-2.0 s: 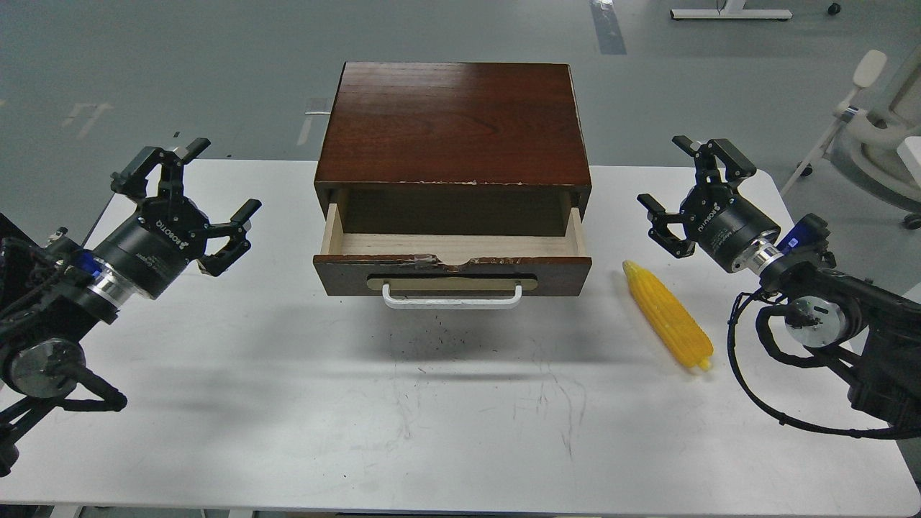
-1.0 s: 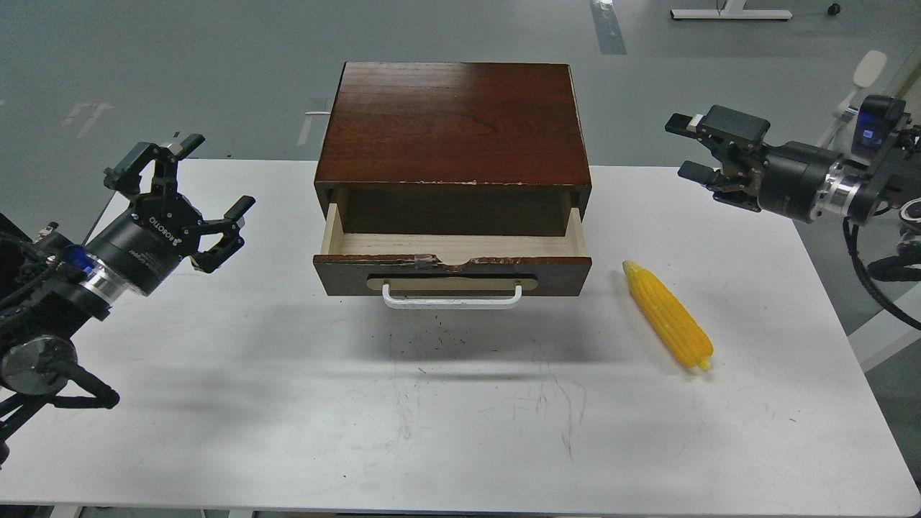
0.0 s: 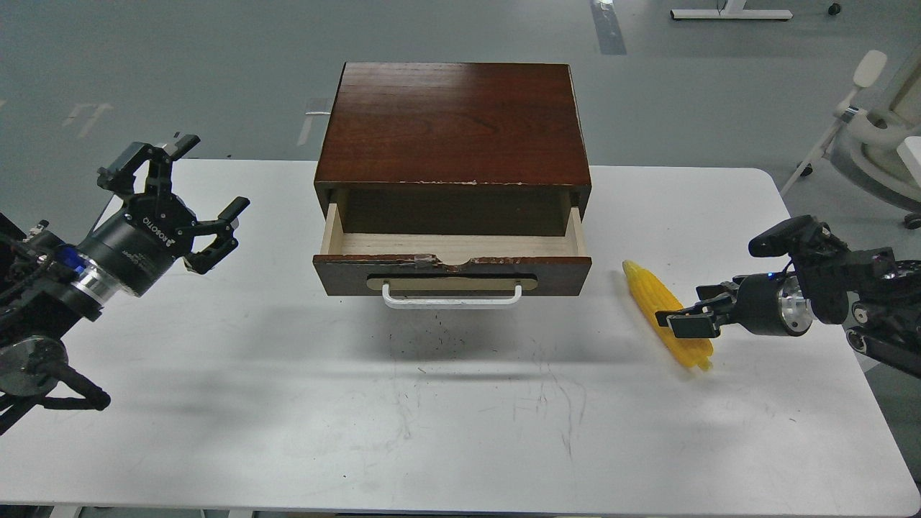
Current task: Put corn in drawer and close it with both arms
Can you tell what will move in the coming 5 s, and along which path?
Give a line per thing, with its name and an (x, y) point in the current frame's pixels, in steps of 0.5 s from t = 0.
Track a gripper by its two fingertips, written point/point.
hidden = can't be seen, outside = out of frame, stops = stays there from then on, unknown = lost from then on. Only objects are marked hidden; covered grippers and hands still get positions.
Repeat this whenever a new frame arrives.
yellow corn cob: (668, 315) (666, 308) (677, 188) (570, 74) (474, 161) (445, 209) (452, 218) (456, 229) stops
robot's left gripper: (185, 133)/(237, 189) (184, 133)/(236, 188) (182, 130)/(234, 186) (180, 128)/(233, 184) (174, 125)/(227, 182) (172, 125)/(226, 182) (172, 125)/(225, 182) (172, 124)/(225, 181) (175, 125)/(229, 182) (183, 128)/(236, 185) (173, 115)/(220, 174)
robot's right gripper: (663, 317)/(698, 297) (668, 328)/(671, 326) (691, 184)/(695, 182) (558, 111)/(561, 107) (463, 194)/(463, 189) (475, 229)/(477, 207) (478, 242)/(483, 199) (462, 220)/(472, 159) (522, 0)/(565, 3) (708, 86)/(691, 140) (711, 141)/(683, 191)

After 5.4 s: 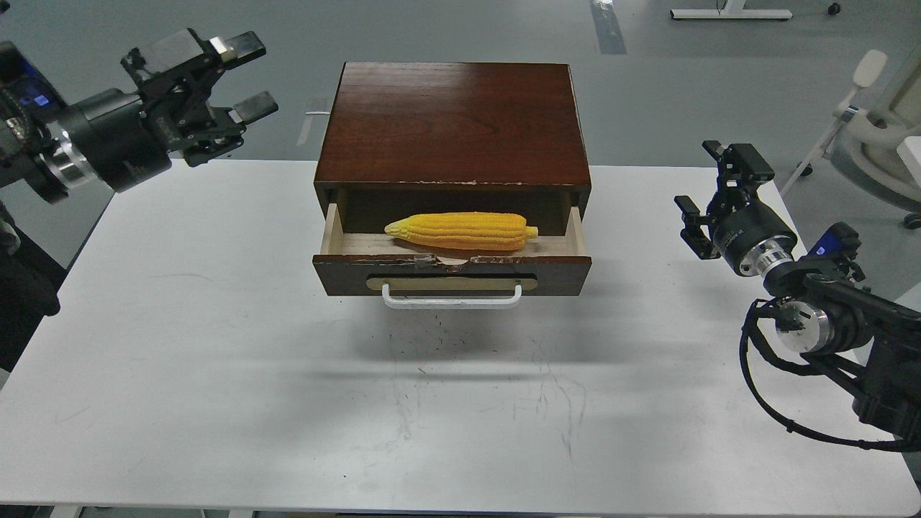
wooden drawer with white handle: (452, 250) (452, 250) (452, 250) (452, 250) (452, 250) (452, 250) (452, 250) (452, 243) (451, 230) (450, 216) (450, 209)
robot's left gripper: (264, 32)/(279, 87) (464, 247)/(443, 224) (473, 372)/(473, 372) (477, 355)/(477, 355) (475, 321)/(475, 321) (464, 316)/(464, 316) (455, 310)/(455, 310) (455, 300)/(455, 300) (453, 280)/(453, 280) (449, 254)/(449, 254) (444, 242)/(444, 242)
robot's right gripper: (709, 144)/(682, 194) (713, 149)/(686, 199) (715, 159)/(689, 208) (716, 167)/(691, 215) (716, 170)/(691, 219) (716, 172)/(691, 220) (716, 178)/(691, 226) (716, 179)/(691, 227) (716, 190)/(692, 237) stops

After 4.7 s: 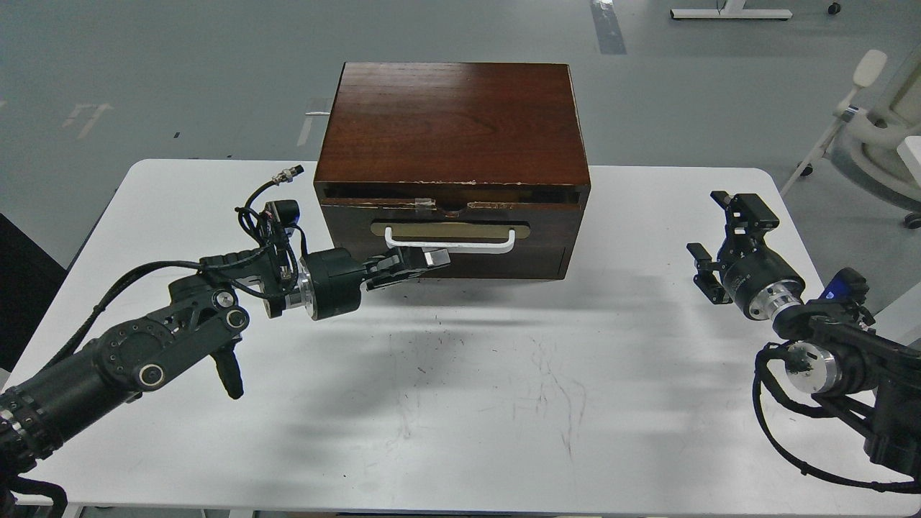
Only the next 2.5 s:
robot's left gripper: (448, 250)/(448, 250) (442, 240)/(442, 240) (442, 233)/(442, 233) (413, 210)/(408, 246) (227, 37)/(277, 105) (189, 112)/(245, 165)
robot's right gripper: (717, 194)/(693, 241) (717, 194)/(694, 241) (720, 195)/(697, 242) (721, 192)/(697, 240) (727, 174)/(700, 222) (723, 155)/(689, 202)

